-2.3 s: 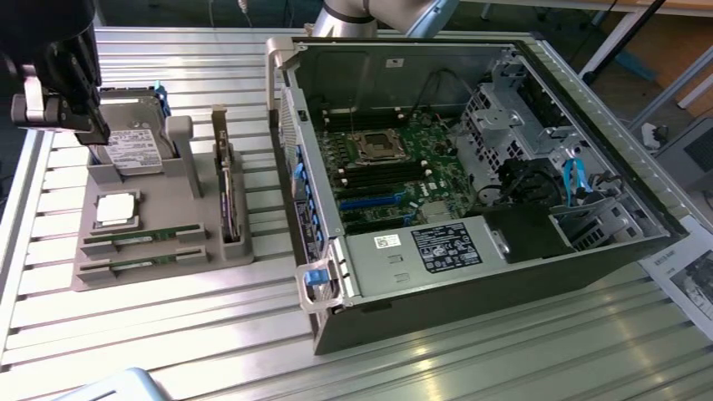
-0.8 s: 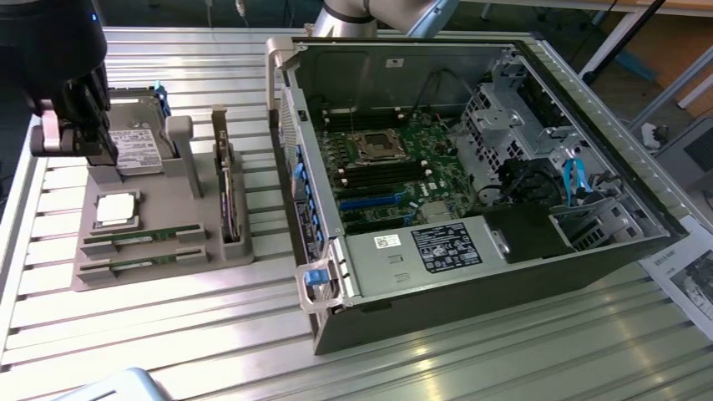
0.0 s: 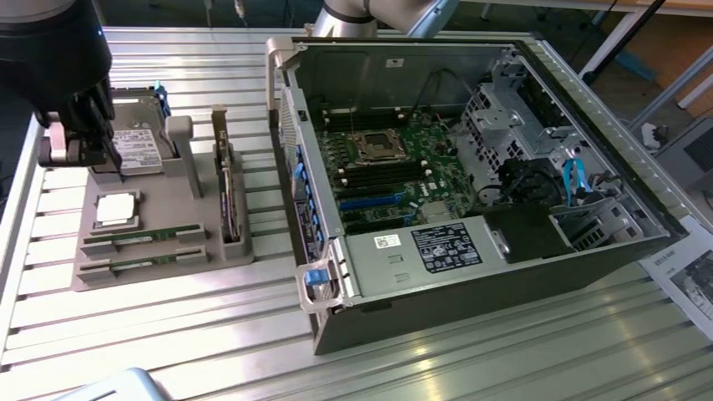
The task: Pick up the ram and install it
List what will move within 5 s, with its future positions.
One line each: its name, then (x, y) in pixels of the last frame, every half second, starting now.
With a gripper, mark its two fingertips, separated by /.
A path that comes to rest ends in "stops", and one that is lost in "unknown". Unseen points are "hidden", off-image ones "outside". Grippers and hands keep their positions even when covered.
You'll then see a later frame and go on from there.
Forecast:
black robot gripper: (99, 178)/(106, 158) (101, 182)/(108, 162) (103, 185)/(110, 165) (106, 189)/(111, 169) (108, 192)/(113, 172) (109, 195)/(115, 174) (110, 197)/(116, 177) (112, 199)/(118, 179) (115, 202)/(120, 182) (117, 205)/(122, 185) (119, 209)/(124, 189)

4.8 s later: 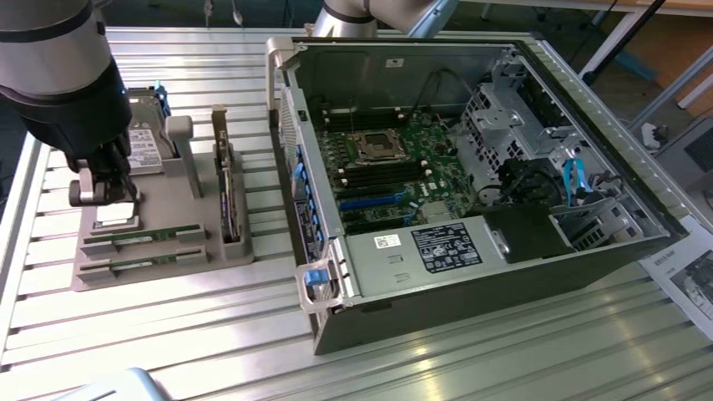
black robot gripper: (118, 207)/(124, 187) (119, 210)/(125, 190) (120, 211)/(126, 191) (120, 215)/(126, 195) (120, 219)/(125, 199) (119, 222)/(125, 202) stops

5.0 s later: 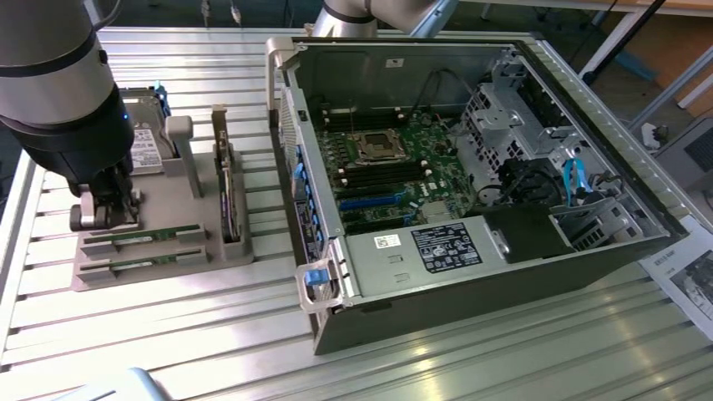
black robot gripper: (118, 226)/(124, 206) (119, 234)/(124, 213) (119, 241)/(125, 220) (120, 249)/(126, 227) (121, 255)/(126, 232) (122, 259)/(127, 237) (123, 262)/(128, 239) (125, 264)/(131, 242) (128, 267)/(133, 245) stops

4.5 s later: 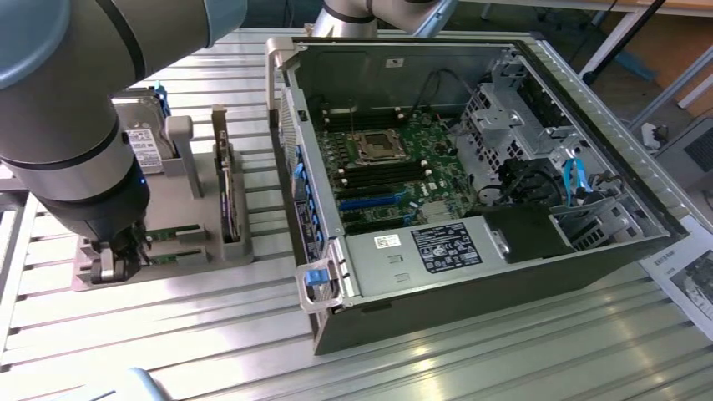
black robot gripper: (130, 271)/(135, 248) (131, 270)/(135, 248) (131, 270)/(135, 247) (131, 269)/(136, 247) (131, 269)/(136, 246) (132, 269)/(136, 246) (133, 269)/(138, 247) (136, 270)/(141, 247) (141, 269)/(145, 247) stops

